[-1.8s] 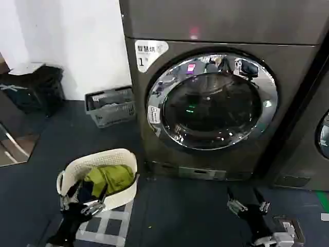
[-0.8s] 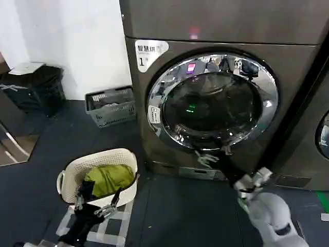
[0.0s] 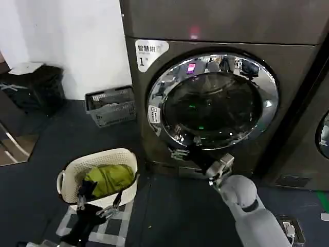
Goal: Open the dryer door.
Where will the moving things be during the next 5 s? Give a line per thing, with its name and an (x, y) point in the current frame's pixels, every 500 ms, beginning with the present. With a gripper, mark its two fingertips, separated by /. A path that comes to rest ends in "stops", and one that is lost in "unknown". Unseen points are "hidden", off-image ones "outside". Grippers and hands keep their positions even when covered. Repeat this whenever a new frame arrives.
round chrome and glass dryer door: (212, 102) (212, 102) (212, 102) (212, 102) (212, 102) (212, 102) (211, 103) (211, 105) (211, 108) (211, 112) (212, 116)
left gripper: (89, 184)/(123, 189) (88, 185)/(123, 189) (88, 185)/(123, 190) (89, 185)/(124, 189) (90, 185)/(125, 188) (90, 185)/(125, 188) (90, 185)/(125, 188) (87, 184)/(123, 188) (85, 176)/(115, 181) (79, 161)/(105, 165) (79, 144)/(103, 149)
right gripper: (163, 140)/(185, 131) (157, 136)/(178, 126) (154, 133)/(174, 124) (151, 132)/(170, 121) (145, 129)/(164, 118) (143, 130)/(162, 117) (142, 131)/(160, 117) (141, 136)/(160, 120) (142, 146)/(161, 126) (148, 159)/(163, 134) (158, 173)/(167, 145)

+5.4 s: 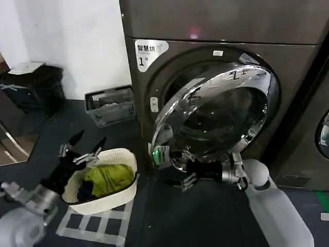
round chrome and glass dryer door: (212, 119) (216, 123) (217, 125) (217, 126) (218, 127) (225, 134) (231, 142) (241, 149) (265, 158) (288, 165) (302, 164)
left gripper: (84, 130)/(106, 137) (97, 124)/(117, 133) (118, 122)/(136, 135) (139, 120)/(154, 136) (160, 118)/(173, 138) (174, 125)/(187, 146) (188, 132)/(201, 154) (204, 139)/(217, 163) (230, 147)/(243, 173) (257, 156)/(272, 183) (291, 160)/(308, 191)
right gripper: (166, 182)/(171, 153) (172, 199)/(177, 166) (190, 198)/(195, 166) (207, 196)/(212, 166) (225, 195)/(230, 167) outside outside outside outside outside outside

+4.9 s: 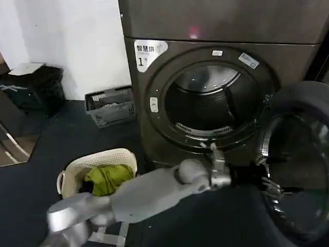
round chrome and glass dryer door: (301, 165) (307, 162) (308, 159) stops
left gripper: (287, 160)/(303, 190) (308, 162)/(327, 193) (284, 155)/(300, 181) (275, 150)/(291, 174) (276, 143)/(292, 169) (274, 134)/(291, 163) (273, 125)/(290, 157) (258, 121)/(276, 155) (221, 126)/(240, 157) (185, 131)/(204, 159) (146, 152)/(158, 178)

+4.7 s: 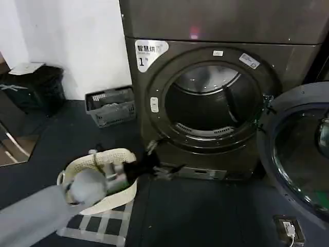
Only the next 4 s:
left gripper: (167, 139)/(186, 165) (132, 161)/(139, 187) (96, 163)/(102, 187) (75, 168)/(79, 192) (64, 166)/(68, 189) (63, 168)/(67, 191) stops

